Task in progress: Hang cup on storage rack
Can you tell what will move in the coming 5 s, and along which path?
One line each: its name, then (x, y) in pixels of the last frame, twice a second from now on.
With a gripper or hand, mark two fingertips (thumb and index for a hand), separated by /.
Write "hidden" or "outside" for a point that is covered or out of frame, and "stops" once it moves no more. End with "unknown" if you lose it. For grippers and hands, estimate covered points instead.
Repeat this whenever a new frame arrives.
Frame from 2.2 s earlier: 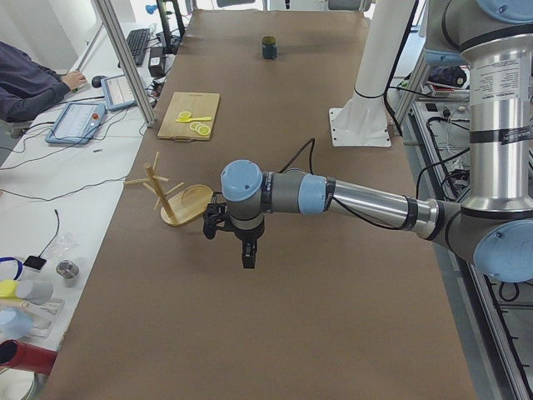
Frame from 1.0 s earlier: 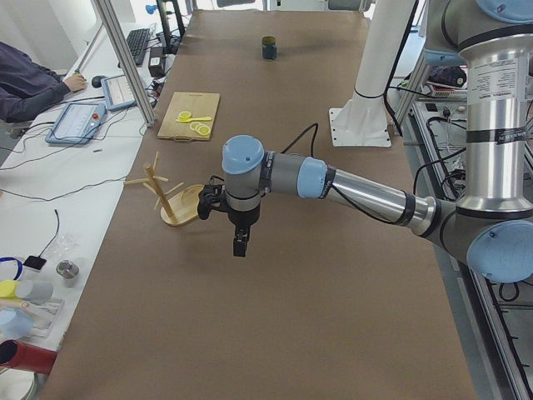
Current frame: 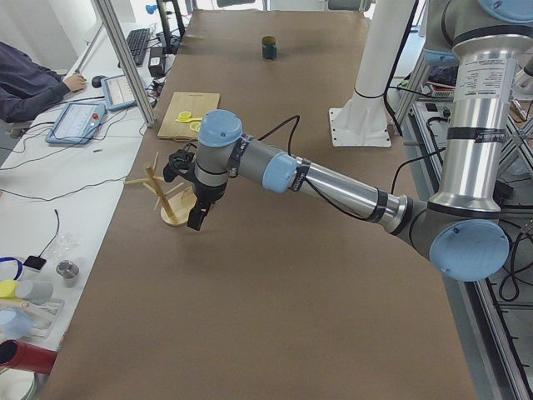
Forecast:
dark blue mug with yellow interior: (269, 47) (269, 47) (269, 47) (269, 47) (269, 47) (269, 47) (269, 47) (267, 47) (263, 45) (259, 44) (259, 56)
robot's right gripper: outside (261, 14)/(257, 7) (260, 35)/(257, 29) (260, 41)/(258, 34) (268, 39)/(266, 32) (270, 42)/(268, 35) (269, 44)/(268, 39) (267, 41)/(267, 41) (265, 38)/(265, 38) (261, 38)/(261, 38) (259, 48)/(259, 48)

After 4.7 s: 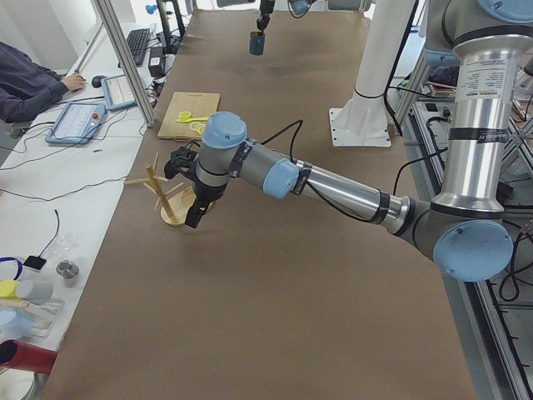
dark blue mug with yellow interior: (257, 43) (260, 63) (263, 82) (262, 98) (261, 112) (262, 115) stops
robot's left gripper: (194, 226)/(209, 202) (195, 227)/(210, 203) (196, 227)/(211, 204) (196, 227)/(211, 204) (196, 228)/(211, 204) (196, 228)/(211, 204) (194, 224)/(209, 201) (200, 193)/(218, 175) (219, 174)/(236, 157) (234, 160)/(250, 146) (245, 146)/(260, 136)
robot's right gripper: (260, 40)/(260, 40) (260, 55)/(260, 55) (269, 76)/(270, 76) (268, 99)/(269, 98) (269, 106)/(270, 106) (266, 106)/(273, 104) (254, 89)/(269, 85) (247, 70)/(258, 62) (245, 45)/(251, 36) (252, 21)/(254, 13) (261, 10)/(261, 3)

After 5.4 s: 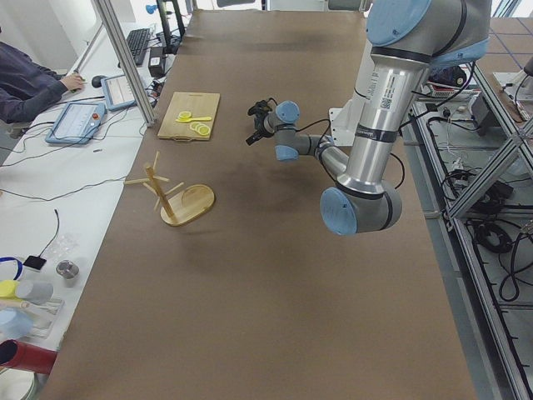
dark blue mug with yellow interior: (263, 117) (263, 117) (263, 117) (263, 117) (263, 117) (263, 117) (263, 117) (258, 113) (249, 108) (234, 105) (220, 103)
robot's left gripper: (250, 141)/(264, 131) (253, 138)/(267, 129) (252, 137)/(265, 129) (252, 134)/(262, 127) (253, 132)/(260, 126) (254, 130)/(258, 126) (255, 128)/(257, 126) (254, 124)/(255, 124) (245, 118)/(245, 118) (231, 125)/(231, 124) (223, 120)/(223, 119)

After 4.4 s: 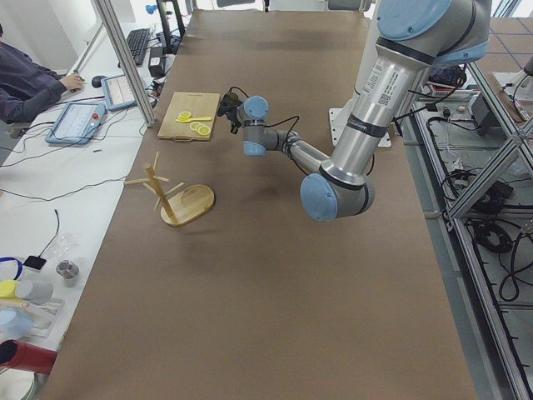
dark blue mug with yellow interior: (236, 106) (223, 103) (209, 101) (195, 109) (180, 120) (167, 130) (166, 140) (165, 150) (165, 160) stops
robot's left gripper: (233, 123)/(234, 122) (225, 122)/(225, 121) (209, 113)/(209, 112) (193, 116)/(192, 115) (187, 125)/(186, 124) (184, 133)/(183, 133) (182, 143)/(181, 143) (182, 153)/(181, 153) (181, 161)/(180, 160) stops

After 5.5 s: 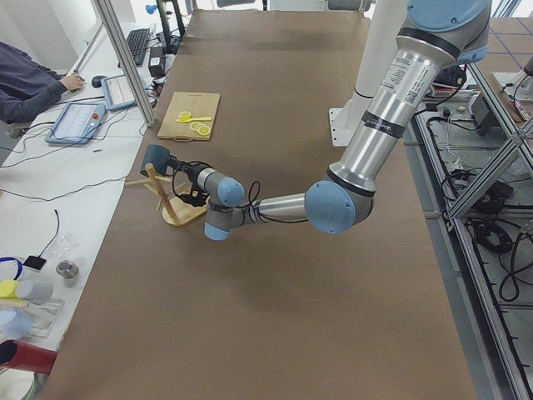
person's hand: (79, 75)/(85, 81) (79, 76)/(84, 81) (72, 78)/(78, 83) stops
robot's left gripper: (190, 167)/(172, 160) (194, 160)/(175, 152) (210, 153)/(193, 141) (229, 153)/(217, 134) (230, 162)/(229, 138) (214, 181)/(224, 157) (187, 206)/(205, 186) (155, 238)/(180, 225) (139, 278)/(167, 267) (157, 300)/(183, 281) (202, 286)/(214, 258)

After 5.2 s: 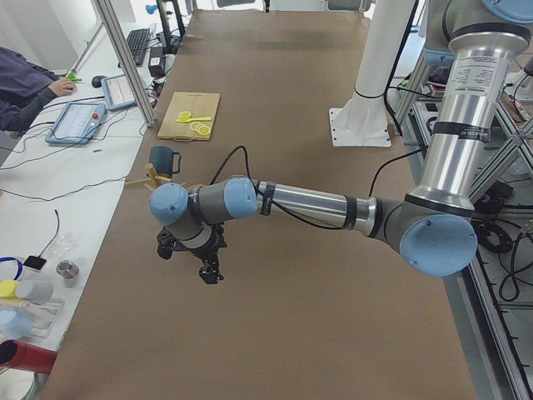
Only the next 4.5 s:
robot's left gripper: (220, 277)/(224, 248) (237, 289)/(240, 258) (240, 295)/(242, 264) (238, 290)/(242, 259) (242, 290)/(246, 259) stops

